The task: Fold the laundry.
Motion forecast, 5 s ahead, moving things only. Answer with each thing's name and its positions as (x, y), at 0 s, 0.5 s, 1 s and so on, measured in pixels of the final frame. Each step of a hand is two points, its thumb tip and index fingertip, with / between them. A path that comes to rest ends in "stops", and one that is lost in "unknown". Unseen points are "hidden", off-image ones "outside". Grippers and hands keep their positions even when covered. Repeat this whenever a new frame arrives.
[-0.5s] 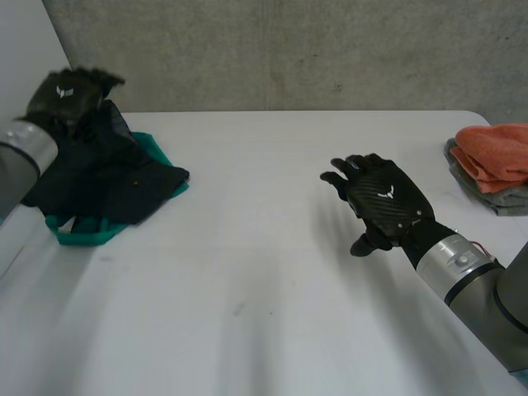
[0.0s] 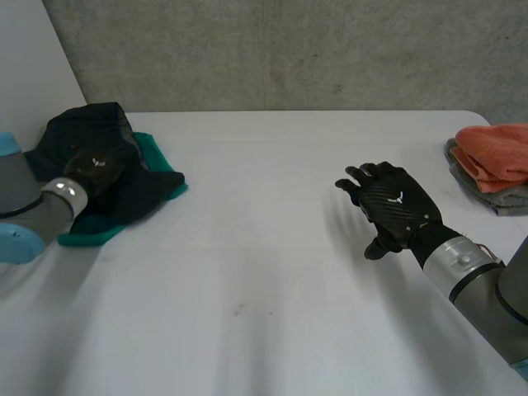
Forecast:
black shorts: (99, 165) (167, 204) (236, 242) (290, 272) (283, 173) (275, 83) (281, 198) (293, 282) (283, 285) (280, 275) (282, 269)
left robot hand: (114, 190)/(125, 155) (130, 208)/(143, 165) (146, 226)/(161, 175) (160, 235)/(175, 184) (163, 218)/(177, 186) outside (205, 228)/(209, 196) (205, 333)/(202, 299) (186, 249)/(209, 196) (200, 211)/(207, 180) (177, 223)/(191, 165)
right robot hand: (368, 255)/(337, 183) (354, 242)/(323, 177) (340, 229)/(310, 171) (329, 216)/(304, 168) (328, 206)/(316, 175) outside (355, 227)/(349, 190) (399, 328)/(384, 309) (403, 325)/(387, 302) (400, 320)/(384, 295) (404, 309)/(380, 274)

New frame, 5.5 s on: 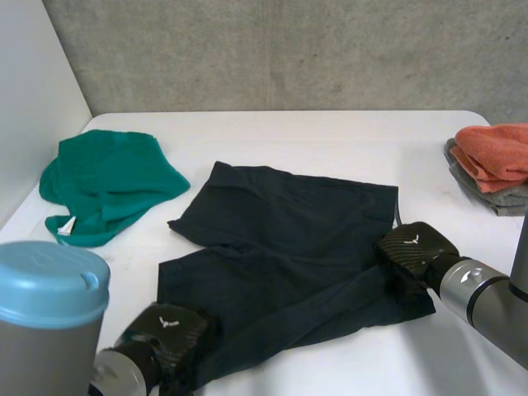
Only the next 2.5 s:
black shorts: (282, 263) (287, 244) (293, 225) (302, 210) (326, 210) (351, 210)
left robot hand: (201, 363)/(215, 323) (211, 301)/(222, 254) (221, 238)/(228, 185) (228, 187)/(233, 127) (226, 184)/(234, 112) (224, 181)/(236, 97)
right robot hand: (398, 294)/(378, 252) (393, 282)/(374, 237) (388, 270)/(370, 221) (379, 259)/(359, 205) (353, 253)/(324, 192) (328, 247)/(289, 178)

